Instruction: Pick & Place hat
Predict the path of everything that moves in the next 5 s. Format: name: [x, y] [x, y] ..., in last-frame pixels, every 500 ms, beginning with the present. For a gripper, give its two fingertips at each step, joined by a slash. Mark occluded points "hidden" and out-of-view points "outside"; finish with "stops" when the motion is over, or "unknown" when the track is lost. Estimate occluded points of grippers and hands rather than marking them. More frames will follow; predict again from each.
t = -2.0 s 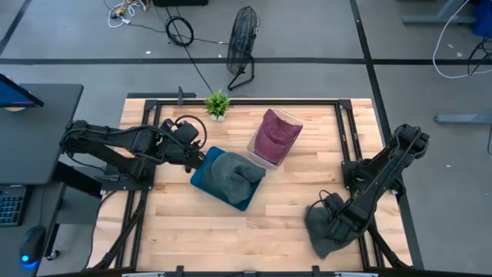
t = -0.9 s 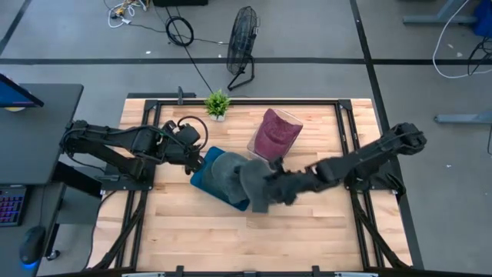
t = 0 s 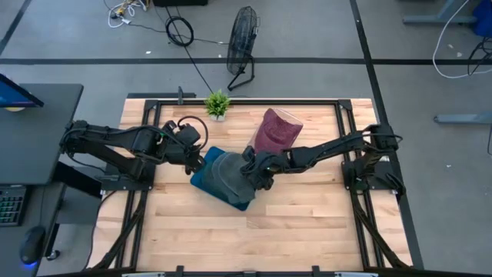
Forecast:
robot's left gripper: [196, 139]/[200, 145] [196, 139]/[200, 145] [206, 148]/[208, 152] [213, 164]/[213, 164] [213, 166]/[213, 166] [212, 168]/[212, 168] [211, 170]/[211, 170] [210, 173]/[210, 173] [201, 164]/[201, 164] [200, 157]/[200, 157] [200, 155]/[200, 155]
robot's right gripper: [242, 171]/[242, 171] [236, 173]/[235, 170] [245, 174]/[244, 167] [260, 174]/[260, 173] [266, 174]/[266, 173] [262, 174]/[262, 174] [249, 181]/[249, 181] [255, 186]/[255, 186] [246, 171]/[246, 171] [239, 176]/[239, 176] [242, 178]/[242, 178]

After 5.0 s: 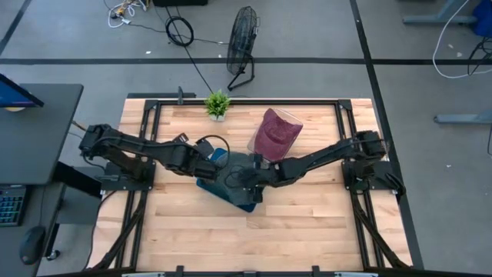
robot's left gripper: [200, 155]/[200, 155] [189, 148]/[189, 148] [182, 162]/[182, 162] [179, 162]/[179, 162] [186, 164]/[186, 164] [191, 165]/[191, 165] stops
robot's right gripper: [242, 178]/[242, 178] [265, 169]/[265, 167] [290, 161]/[290, 161] [308, 157]/[308, 156] [312, 156]/[312, 156] [310, 158]/[310, 158] stops

